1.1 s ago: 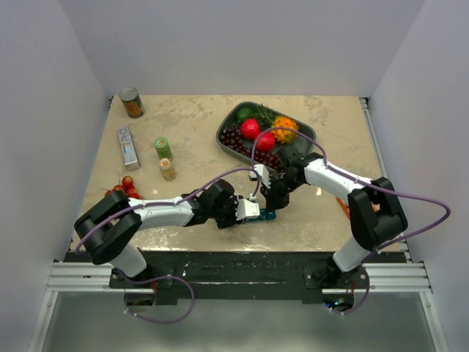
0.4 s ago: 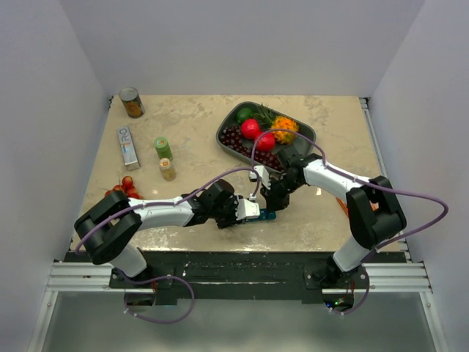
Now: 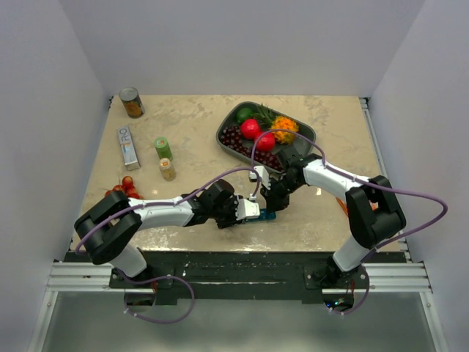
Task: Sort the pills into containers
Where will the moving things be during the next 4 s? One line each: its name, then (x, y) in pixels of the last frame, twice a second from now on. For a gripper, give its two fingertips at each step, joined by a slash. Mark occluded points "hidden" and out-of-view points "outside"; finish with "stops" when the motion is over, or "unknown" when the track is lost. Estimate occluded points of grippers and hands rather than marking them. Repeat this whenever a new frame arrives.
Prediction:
robot's left gripper: (235, 212)/(236, 223) (235, 212)/(236, 223) (235, 212)/(236, 223) (235, 212)/(236, 223) (236, 212)/(237, 223) (236, 213)/(237, 223) (234, 206)/(238, 222) (223, 166)/(238, 190) (178, 122)/(205, 138)
robot's right gripper: (267, 213)/(267, 211) (267, 212)/(267, 211) (266, 214)/(266, 212) (262, 207)/(262, 205) (262, 224)/(262, 224) (263, 208)/(263, 207) (271, 201)/(272, 197) (293, 170)/(306, 147) (328, 122)/(361, 113)

